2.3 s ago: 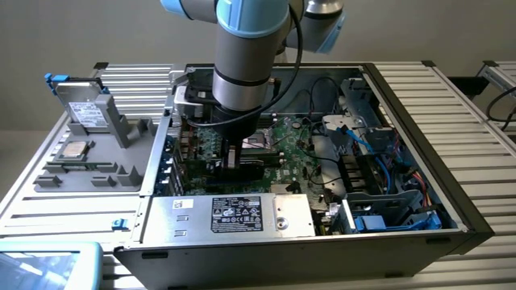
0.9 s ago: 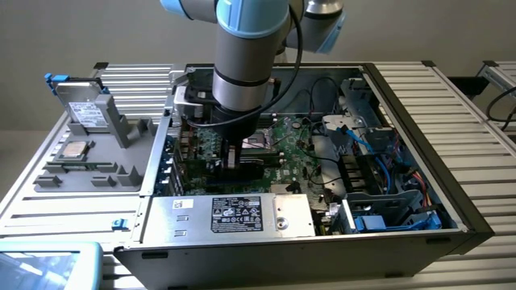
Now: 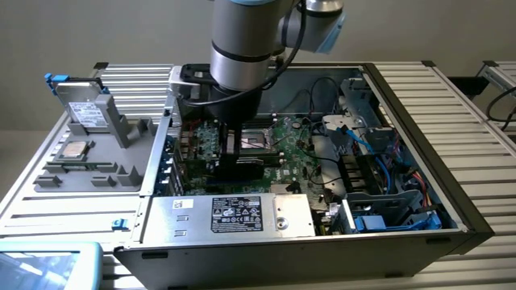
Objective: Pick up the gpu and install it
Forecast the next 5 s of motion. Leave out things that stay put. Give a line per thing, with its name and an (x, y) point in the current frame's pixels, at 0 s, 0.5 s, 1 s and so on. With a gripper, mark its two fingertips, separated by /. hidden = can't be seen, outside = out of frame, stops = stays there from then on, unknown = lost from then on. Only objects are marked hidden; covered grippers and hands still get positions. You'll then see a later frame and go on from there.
gripper: (226, 155)/(226, 167) (226, 149)/(226, 160) (227, 143)/(226, 155) (227, 143)/(226, 154) (227, 142)/(226, 154) (226, 143)/(226, 152) (226, 147)/(226, 148) (225, 148)/(225, 149) stops

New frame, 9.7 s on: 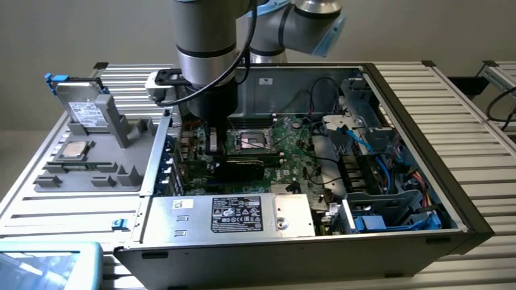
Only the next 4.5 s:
gripper: (220, 160)/(220, 160) (219, 157)/(219, 157) (225, 152)/(225, 153) (231, 153)/(231, 153) (232, 156)/(232, 156) (232, 158)/(232, 159) (232, 160)/(232, 161) (232, 159)/(232, 160) (231, 151)/(231, 152) (231, 149)/(231, 150)

